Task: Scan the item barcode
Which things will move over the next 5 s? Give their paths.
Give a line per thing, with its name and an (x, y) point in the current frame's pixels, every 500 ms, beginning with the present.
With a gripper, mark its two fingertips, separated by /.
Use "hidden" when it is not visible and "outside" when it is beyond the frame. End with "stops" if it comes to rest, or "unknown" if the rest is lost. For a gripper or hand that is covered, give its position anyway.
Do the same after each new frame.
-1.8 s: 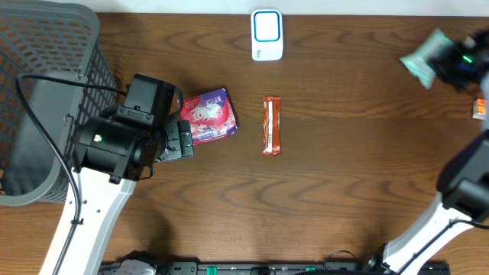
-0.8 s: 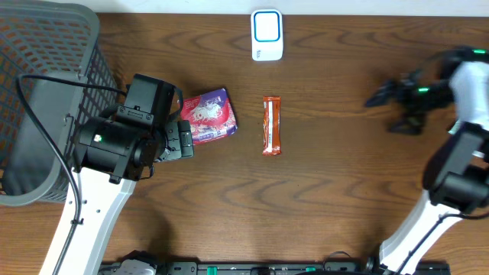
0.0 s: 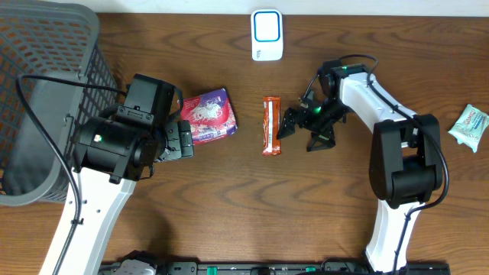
orange snack bar: (271, 125) (268, 125) (266, 126) (264, 125) (264, 125) (262, 123) (261, 122) (260, 123) (286, 105) (319, 93) (338, 108)
right gripper: (278, 137)/(308, 150) (244, 144)/(274, 147) (241, 140)/(274, 141) (238, 138)/(270, 141) (238, 136)/(270, 138) (240, 130)/(270, 131) (255, 124)/(275, 127) (256, 131)/(268, 134) (279, 118)/(287, 121) (303, 109)/(311, 111) (318, 118)/(330, 119)

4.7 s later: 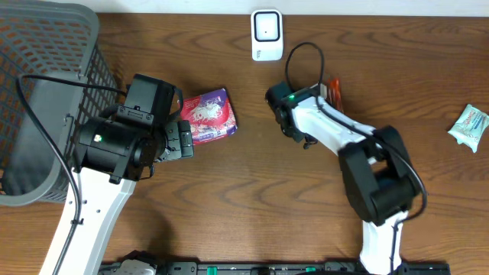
orange snack bar: (335, 105) (340, 110) (346, 115) (351, 119) (351, 119) (351, 119) (341, 119) (318, 115) (331, 123) (350, 133) (352, 136)
right gripper: (304, 122)/(315, 122) (328, 115)/(340, 117) (351, 109)/(365, 111) (367, 104)/(382, 108) (354, 109)/(369, 112) (341, 114)/(356, 117) (329, 113)/(340, 115) (317, 103)/(321, 106) (336, 112)/(338, 115) (354, 118)/(361, 126) (346, 133)/(369, 142)

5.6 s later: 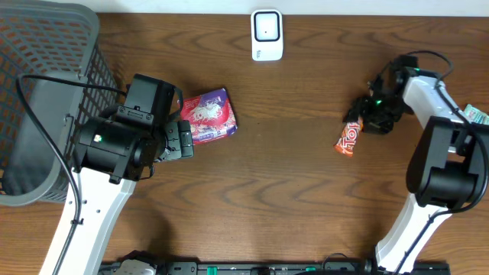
orange snack bar: (353, 129) (350, 124) (340, 120) (321, 71) (279, 47) (265, 10) (287, 2) (350, 26) (432, 76) (455, 102) (455, 102)
right gripper: (345, 120)/(364, 131) (345, 115)/(358, 127) (337, 117)/(340, 121) (321, 67)/(323, 71) (279, 43)/(282, 48) (267, 11)/(270, 15) (292, 3)/(295, 6) (355, 22)/(358, 27) (419, 58)/(430, 71) (386, 71)/(413, 95) (265, 95)/(293, 101)

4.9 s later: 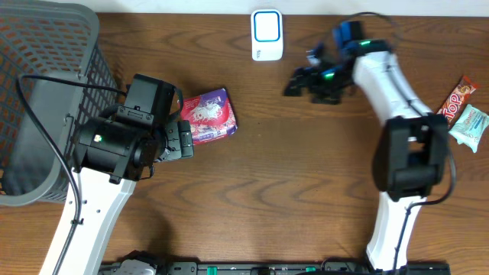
pink and purple packet: (208, 116) (208, 116) (209, 117) (236, 126) (278, 140) (315, 103) (296, 108) (277, 115) (274, 116) (273, 118) (285, 112)
right gripper: (284, 94)/(313, 102) (224, 99)/(245, 106) (215, 113)/(224, 118) (239, 127)/(245, 129) (275, 137)/(281, 139) (307, 107)/(313, 110) (284, 110)/(291, 114) (256, 95)/(281, 95) (289, 92)/(314, 96) (288, 106)/(301, 110) (293, 110)/(296, 114)

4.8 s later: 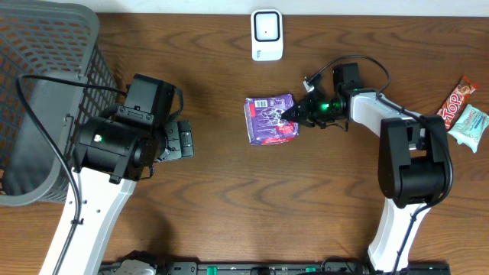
pink and purple packet: (271, 119) (305, 102) (332, 112) (303, 111) (297, 115) (292, 98) (281, 58) (269, 18) (293, 21) (423, 57) (454, 104)
right gripper: (281, 115)/(284, 118) (312, 101)/(314, 106) (321, 109)/(327, 112) (297, 100)/(324, 105) (313, 97)/(331, 104) (296, 99)/(300, 103) (284, 62)/(288, 67) (273, 25)/(276, 30) (299, 27)/(301, 32) (425, 56)/(428, 62) (448, 79)/(474, 109)

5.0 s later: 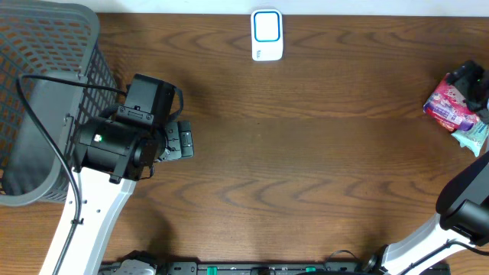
right gripper: (448, 79)/(474, 109) (427, 89)/(456, 122) (370, 152)/(407, 181) (351, 185)/(386, 214) (351, 180)/(380, 206) (351, 167)/(361, 188) (336, 163)/(351, 190) (321, 170)/(343, 202) (329, 180)/(368, 174) (328, 176)/(374, 154) (334, 163)/(381, 145)

